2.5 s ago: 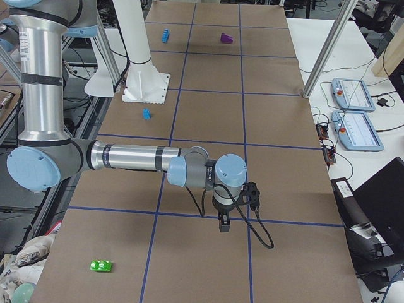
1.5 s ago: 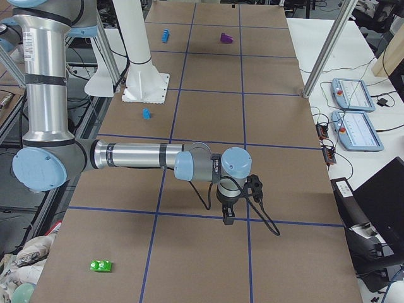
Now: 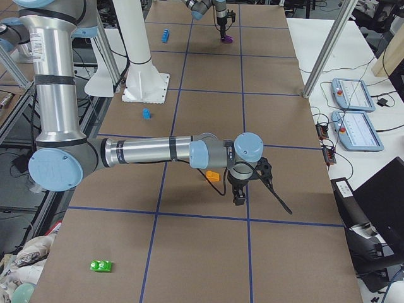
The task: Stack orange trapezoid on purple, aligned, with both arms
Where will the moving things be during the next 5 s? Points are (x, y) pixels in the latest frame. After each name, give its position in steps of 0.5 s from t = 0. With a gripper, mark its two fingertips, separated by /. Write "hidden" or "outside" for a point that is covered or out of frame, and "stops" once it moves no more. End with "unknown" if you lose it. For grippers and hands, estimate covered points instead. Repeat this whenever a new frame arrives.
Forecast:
purple trapezoid block: (226, 39) (229, 37) (232, 37) (241, 51) (240, 72) (239, 82) (237, 86) (236, 89) stops
robot's left gripper: (222, 38)/(222, 44) (221, 42)/(220, 44) (227, 39)/(227, 41) (235, 52)/(235, 55) (236, 76)/(235, 78) (233, 86)/(231, 89) (233, 90)/(230, 93) (238, 84)/(232, 91) (247, 73)/(242, 79) (247, 58)/(243, 65) (247, 56)/(242, 63)
robot's right gripper: (231, 180)/(236, 201) (233, 178)/(238, 199) (235, 176)/(240, 197) (235, 175)/(240, 196) (235, 176)/(240, 197) (235, 177)/(239, 198) (234, 178)/(239, 199) (235, 176)/(240, 197) (233, 165)/(236, 184) (218, 160)/(220, 178) (211, 163)/(214, 179)

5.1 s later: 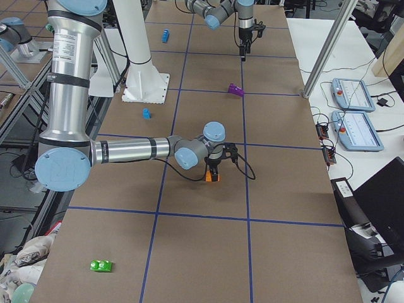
orange trapezoid block: (213, 177) (213, 177) (213, 176) (219, 166) (225, 146) (230, 114) (235, 82) (236, 76) (235, 79) (235, 82) (235, 82)
robot's left gripper: (247, 56)/(242, 63) (245, 55)/(241, 63) (244, 56)/(240, 63) (244, 56)/(240, 63) (248, 48)/(244, 55) (251, 31)/(246, 38) (248, 22)/(242, 29) (245, 19)/(240, 26) stops
robot's right gripper: (211, 163)/(213, 179) (209, 168)/(211, 182) (210, 171)/(212, 182) (212, 171)/(212, 177) (230, 139)/(229, 145) (237, 87)/(236, 92) (236, 71)/(234, 74) (233, 75)/(231, 78) (234, 80)/(231, 83) stops

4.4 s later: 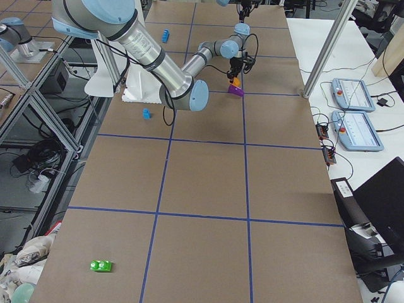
robot's right gripper: (234, 80)/(231, 83) (235, 81)/(232, 84) (234, 81)/(232, 84) (234, 81)/(232, 84) (235, 82)/(232, 84) (235, 82)/(232, 85) (234, 82)/(232, 85) (234, 84)/(232, 87) (234, 83)/(232, 86) (237, 76)/(231, 85) (249, 72)/(243, 83)

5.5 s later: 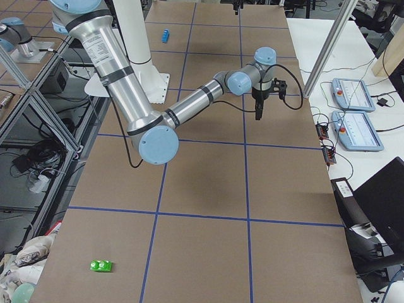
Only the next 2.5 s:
robot's left gripper: (239, 12)/(234, 18) (230, 2)/(226, 8) (226, 0)/(223, 6) outside/(221, 4) stops
robot's right gripper: (258, 105)/(257, 119) (251, 154)/(254, 173) (238, 178)/(239, 199) (231, 187)/(231, 208) (228, 190)/(229, 212) (230, 192)/(230, 214)

